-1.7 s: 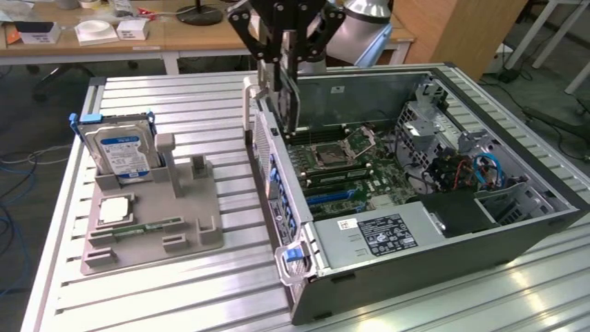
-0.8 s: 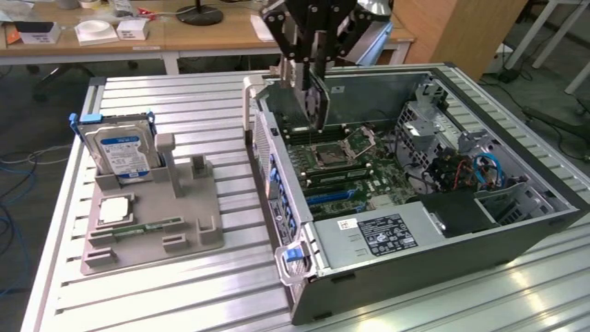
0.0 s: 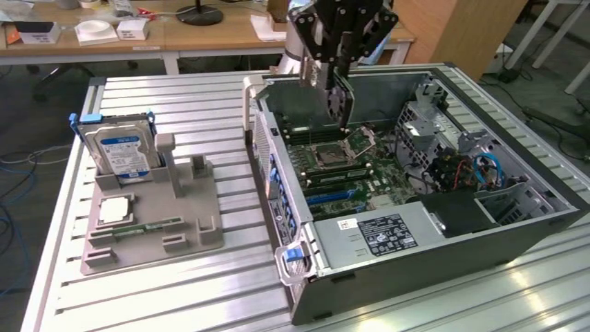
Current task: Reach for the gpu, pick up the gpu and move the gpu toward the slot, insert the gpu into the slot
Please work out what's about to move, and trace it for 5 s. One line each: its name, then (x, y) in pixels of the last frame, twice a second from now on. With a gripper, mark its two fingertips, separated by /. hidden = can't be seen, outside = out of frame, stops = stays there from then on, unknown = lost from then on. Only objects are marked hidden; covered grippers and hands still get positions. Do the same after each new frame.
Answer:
graphics card: (336, 85) (346, 85) (357, 86) (368, 87) (378, 85) (388, 83) (398, 82) (406, 82) (410, 82) (414, 81) (417, 81)
gripper: (336, 88)/(326, 89) (348, 88)/(337, 89) (360, 88)/(350, 89) (372, 88)/(362, 89) (383, 88)/(374, 88) (395, 87)/(386, 88) (406, 87)/(397, 88) (416, 87)/(408, 88) (426, 86)/(418, 87) stops

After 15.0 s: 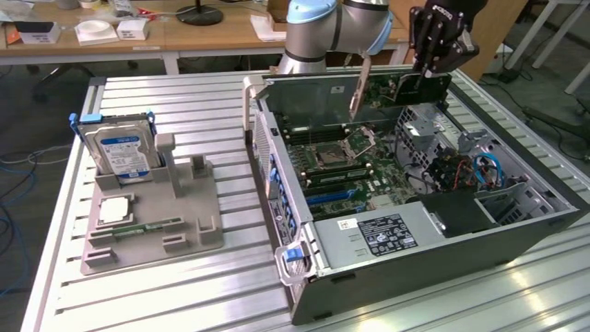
graphics card: (403, 90) (400, 95) (398, 99) (397, 101) (396, 104) (395, 106) (393, 108) (392, 111) (390, 114) (389, 117) (384, 121)
gripper: (415, 83)/(419, 88) (414, 85)/(419, 91) (410, 91)/(415, 97) (408, 95)/(413, 101) (407, 97)/(412, 103) (406, 98)/(411, 104) (405, 101)/(410, 107) (404, 104)/(409, 110) (402, 108)/(407, 114) (401, 111)/(405, 117) (395, 113)/(400, 119)

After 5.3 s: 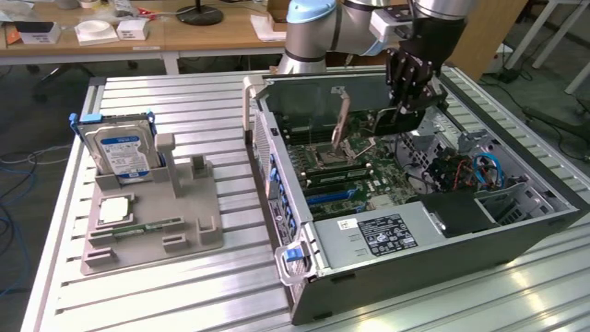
graphics card: (381, 123) (377, 126) (375, 129) (373, 132) (370, 134) (368, 137) (366, 141) (365, 145) (363, 148) (361, 152) (358, 156)
gripper: (392, 116)/(397, 122) (389, 118)/(393, 124) (388, 121)/(392, 127) (387, 124)/(390, 130) (384, 127)/(388, 133) (382, 130)/(386, 136) (380, 133)/(384, 139) (379, 137)/(382, 143) (377, 141)/(381, 147) (374, 145)/(378, 151) (372, 147)/(375, 153)

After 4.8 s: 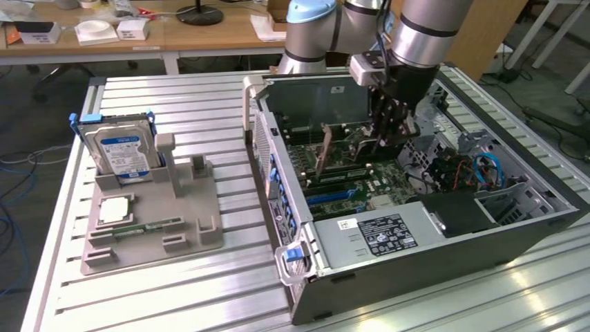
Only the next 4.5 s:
graphics card: (360, 154) (356, 158) (353, 162) (350, 165) (346, 169) (343, 172) (342, 175) (339, 177) (337, 179) (335, 182)
gripper: (373, 146)/(377, 152) (366, 149)/(370, 155) (360, 152)/(364, 158) (361, 157)/(365, 164) (360, 162)/(364, 169) (354, 164)/(358, 171) (354, 168)/(357, 175) (351, 170)/(355, 176) (348, 171)/(351, 178) (346, 174)/(350, 181)

